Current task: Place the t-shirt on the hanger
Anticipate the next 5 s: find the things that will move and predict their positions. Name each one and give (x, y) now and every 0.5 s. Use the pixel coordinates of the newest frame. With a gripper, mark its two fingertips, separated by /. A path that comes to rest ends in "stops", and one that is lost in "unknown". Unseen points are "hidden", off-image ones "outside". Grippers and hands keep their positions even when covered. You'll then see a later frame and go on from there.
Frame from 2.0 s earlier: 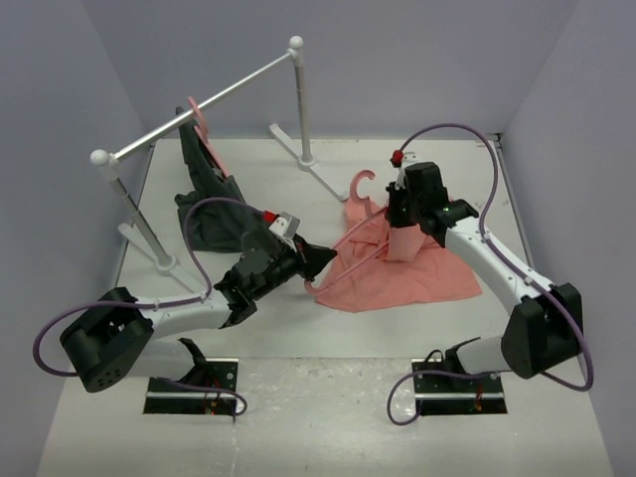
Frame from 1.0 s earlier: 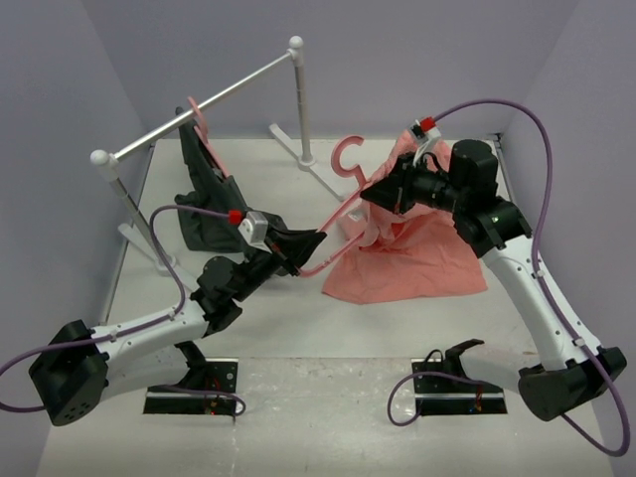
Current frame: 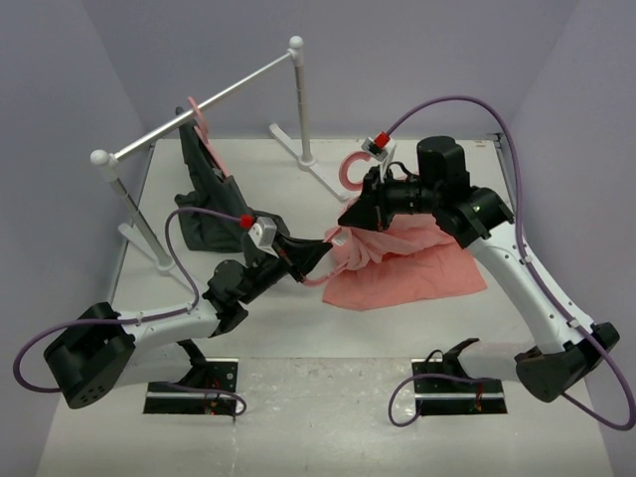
pink t-shirt: (401, 248) (402, 245) (399, 268) (396, 269) (396, 268) (397, 268) (401, 268) (404, 268) (407, 263) (403, 255) (399, 248)
pink plastic hanger: (369, 215) (370, 221) (378, 252) (382, 261) (384, 249) (385, 239) (390, 234) (397, 233) (409, 238) (405, 223) (397, 214)
robot's left gripper: (330, 242)/(330, 242) (321, 250)/(321, 250) (326, 269)/(326, 269) (327, 275)/(327, 275) (305, 214)/(325, 247) (288, 226)/(311, 233) (348, 265)/(365, 273) (358, 268)/(358, 268) (329, 170)/(329, 170) (320, 160)/(320, 160) (354, 176)/(369, 185)
robot's right gripper: (340, 219)/(341, 217) (375, 211)/(399, 189) (390, 248)/(404, 214) (394, 257)/(396, 245) (395, 243)/(395, 241) (398, 231)/(399, 228) (401, 227)/(401, 225) (405, 222)/(406, 220) (423, 234)/(425, 232) (420, 219)/(422, 217) (400, 212)/(401, 210)

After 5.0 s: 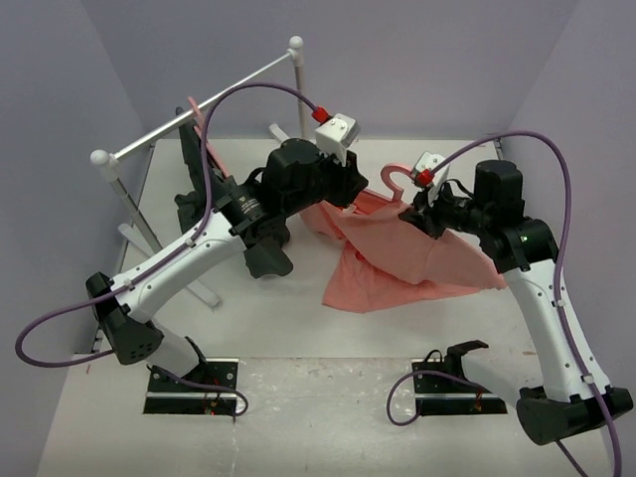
pink t-shirt: (400, 248) (381, 251) (368, 257) (360, 250) (353, 243) (351, 236) (350, 231) (351, 227) (353, 227) (355, 229) (354, 233)
pink plastic hanger: (399, 215) (386, 213) (380, 218) (371, 201) (363, 185) (358, 173) (355, 164) (356, 158) (360, 158) (364, 160) (367, 166)
robot's left gripper: (359, 178)/(368, 183) (356, 168)/(365, 195) (382, 196)/(382, 198) (384, 183)/(384, 183) (369, 151)/(369, 151) (359, 138)/(359, 138) (352, 128)/(352, 128) (350, 120)/(350, 120) (361, 127)/(361, 127) (360, 122)/(360, 122) (366, 135)/(366, 135)
robot's right gripper: (400, 213)/(401, 211) (388, 219)/(388, 217) (384, 222)/(384, 220) (381, 229)/(385, 206) (409, 201)/(443, 185) (432, 192)/(462, 189) (438, 187)/(454, 187) (447, 182)/(468, 185) (444, 174)/(445, 174) (444, 181)/(471, 183) (449, 175)/(480, 176)

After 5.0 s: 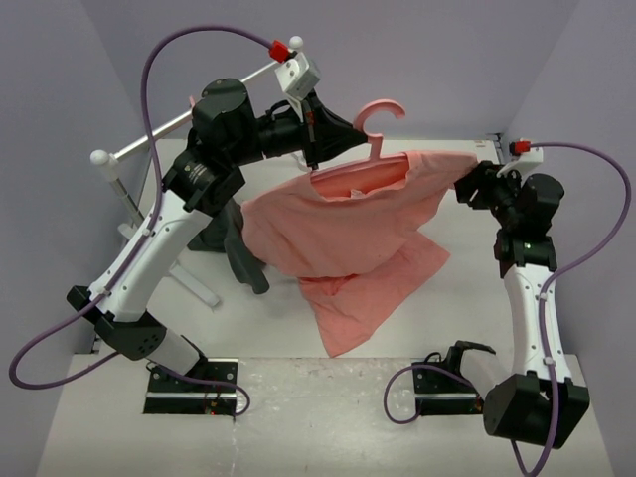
pink t-shirt: (354, 234) (355, 230) (357, 227) (354, 230) (354, 234) (365, 234) (364, 233) (360, 226) (356, 222) (344, 217) (325, 207)
pink plastic hanger: (368, 166) (363, 162) (358, 158) (353, 157) (352, 157) (362, 154) (359, 155) (358, 154) (355, 154) (336, 149) (306, 133)
robot's left gripper: (366, 135)/(366, 135) (356, 129)/(356, 129) (345, 125)/(345, 125) (337, 107)/(337, 107) (362, 112)/(362, 112) (365, 112)/(365, 112) (360, 113)/(360, 113) (358, 120)/(358, 120) (354, 125)/(354, 125) (317, 107)/(358, 105) (218, 140)/(266, 140)
robot's right gripper: (454, 175)/(472, 176) (473, 177)/(473, 177) (487, 184)/(487, 184) (440, 153)/(470, 159) (351, 184)/(383, 182) (354, 185)/(389, 183) (346, 181)/(384, 176) (367, 180)/(383, 176) (367, 180)/(369, 179) (372, 192)/(374, 191) (347, 184)/(348, 184)

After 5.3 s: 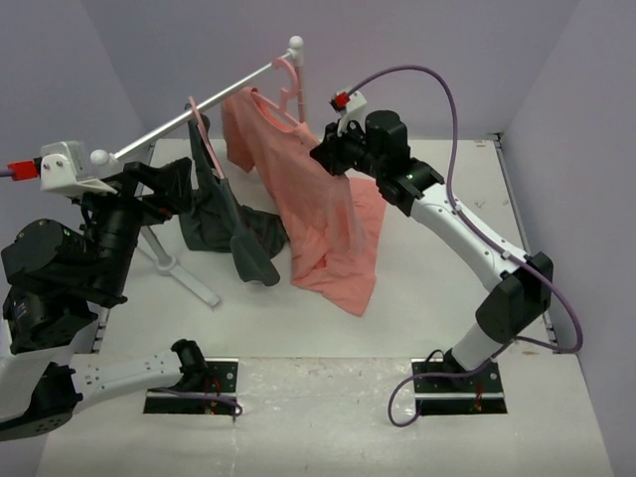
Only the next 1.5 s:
pink t-shirt: (314, 202) (302, 199) stops
pink plastic hanger: (288, 123) (267, 118) (264, 124) (264, 126)
robot's left gripper: (143, 167)/(189, 159) (120, 192)/(169, 181) (130, 188)/(180, 177) (164, 192)/(209, 183)
robot's right gripper: (312, 152)/(313, 151) (290, 141)/(291, 141) (284, 170)/(308, 153) (385, 188)/(425, 181)

